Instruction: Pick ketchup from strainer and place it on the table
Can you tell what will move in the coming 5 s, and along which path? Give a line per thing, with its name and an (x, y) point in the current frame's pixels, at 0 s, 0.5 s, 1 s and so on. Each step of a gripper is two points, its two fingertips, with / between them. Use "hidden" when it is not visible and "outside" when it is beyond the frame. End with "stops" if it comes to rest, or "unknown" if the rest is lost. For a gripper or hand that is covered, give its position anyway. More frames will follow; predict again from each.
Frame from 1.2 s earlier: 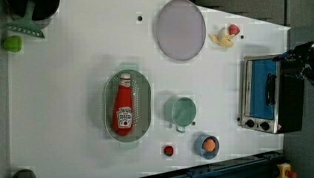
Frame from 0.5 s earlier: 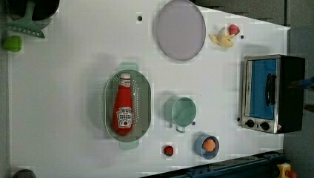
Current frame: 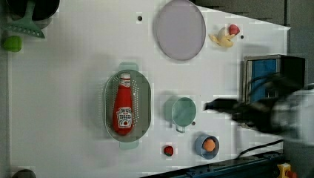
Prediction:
red ketchup bottle: (123, 106) (123, 106) (123, 106) (123, 106) (123, 106) (123, 104) (129, 101) (148, 92) (172, 79) (212, 60) (247, 55)
black robot gripper: (204, 107)/(233, 117) (154, 129)/(177, 134) (129, 125)/(145, 131) (120, 131)/(136, 132) (113, 128)/(132, 128) (112, 121)/(132, 122) (118, 117)/(136, 118) (135, 108)/(154, 112) (155, 94)/(177, 100) (194, 73)/(215, 80) (233, 62)/(251, 70)

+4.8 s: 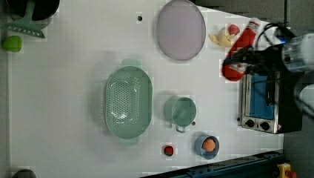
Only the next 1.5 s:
red ketchup bottle: (240, 52) (257, 59) (239, 67) (215, 76)
black robot gripper: (225, 60)/(244, 68) (244, 65)/(262, 72) (230, 73)/(246, 81) (211, 81)/(226, 91)

